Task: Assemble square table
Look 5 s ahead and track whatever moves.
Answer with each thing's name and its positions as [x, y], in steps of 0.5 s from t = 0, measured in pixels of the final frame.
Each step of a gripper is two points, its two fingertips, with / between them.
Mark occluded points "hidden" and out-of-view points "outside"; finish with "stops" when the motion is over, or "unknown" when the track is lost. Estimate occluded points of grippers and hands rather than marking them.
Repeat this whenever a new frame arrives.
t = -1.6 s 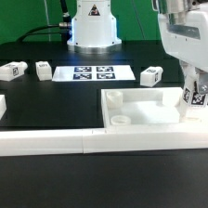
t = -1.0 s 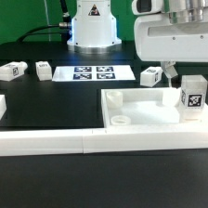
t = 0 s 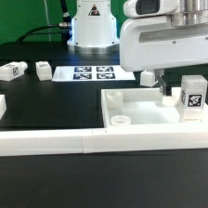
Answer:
gripper: [169, 94]/[205, 91] [179, 93]/[198, 92] [182, 91]/[197, 94] [195, 91]/[200, 95] [193, 90]/[202, 96] [184, 87]/outside [175, 89]/outside [171, 95]/outside [182, 94]/[201, 95] [187, 93]/[200, 96] [195, 92]/[199, 97]

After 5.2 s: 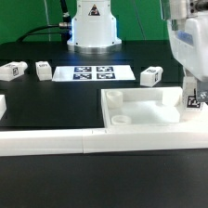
white table leg with tags: [193, 100] [193, 100] [193, 100] [193, 100] [192, 100] [190, 100] [188, 100] stops
gripper: [195, 92]/[199, 97] [179, 91]/[206, 98] [175, 91]/outside [178, 92]/outside [186, 91]/[203, 94] [194, 89]/[201, 95] [194, 91]/[193, 97] [194, 90]/[191, 99] [196, 61]/[197, 71] [196, 62]/[197, 72] [184, 59]/[192, 66]

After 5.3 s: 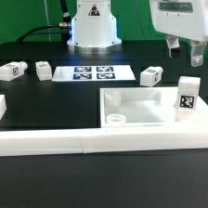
gripper: [177, 58]/[193, 64] [170, 60]/[197, 63] [140, 66]/[171, 67] [134, 68]/[165, 68] [123, 64]/[150, 68] [134, 68]/[159, 72] [134, 70]/[158, 73] [133, 73]/[156, 74] [133, 74]/[156, 75] [134, 77]/[156, 80] [139, 78]/[149, 79]

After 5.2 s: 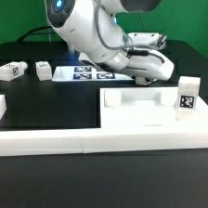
white table leg with tags: [147, 75] [136, 64] [133, 43] [125, 43] [118, 40] [119, 47] [126, 52] [126, 61] [116, 70] [100, 79] [112, 87]
gripper: [139, 78]/[148, 79] [131, 71]/[141, 72] [124, 48]/[136, 47] [115, 41]/[128, 39] [109, 34]/[124, 32] [112, 34]/[130, 32] [118, 36]/[136, 35] [123, 50]/[143, 50] [108, 55]/[127, 56] [91, 62]/[111, 63] [102, 71]/[121, 72]

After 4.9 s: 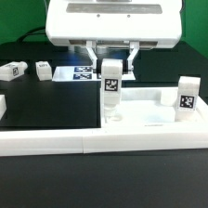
white table leg with tags: [188, 100] [188, 100] [187, 100] [187, 100] [187, 100] [187, 100] [187, 100] [187, 100] [188, 100] [191, 99] [192, 100]
white table leg with tags: [111, 86] [116, 90] [118, 94] [119, 96] [120, 98] [120, 98] [120, 98] [119, 98] [118, 98] [119, 98] [120, 98]
gripper: [102, 70]/[121, 70] [108, 75]/[127, 75] [109, 79]/[128, 79] [100, 79]/[137, 80] [97, 79]/[139, 80] [99, 79]/[142, 78] [97, 83]/[139, 80] [96, 87]/[138, 84] [107, 87]/[129, 86] [110, 87]/[127, 88] [116, 86]/[121, 90]

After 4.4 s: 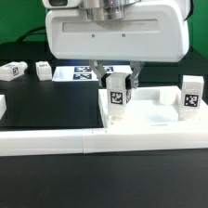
white table leg with tags: [119, 98] [120, 98] [121, 98] [121, 98] [121, 98] [120, 99] [120, 99] [119, 99] [123, 99] stops
gripper: [109, 86]/[127, 87] [116, 86]/[124, 91] [116, 85]/[125, 91] [108, 86]/[145, 90] [98, 90]/[140, 86] [110, 89]/[129, 88] [111, 88]/[128, 90] [114, 87]/[120, 91] [121, 86]/[125, 91] [105, 85]/[135, 91] [106, 88]/[147, 88]

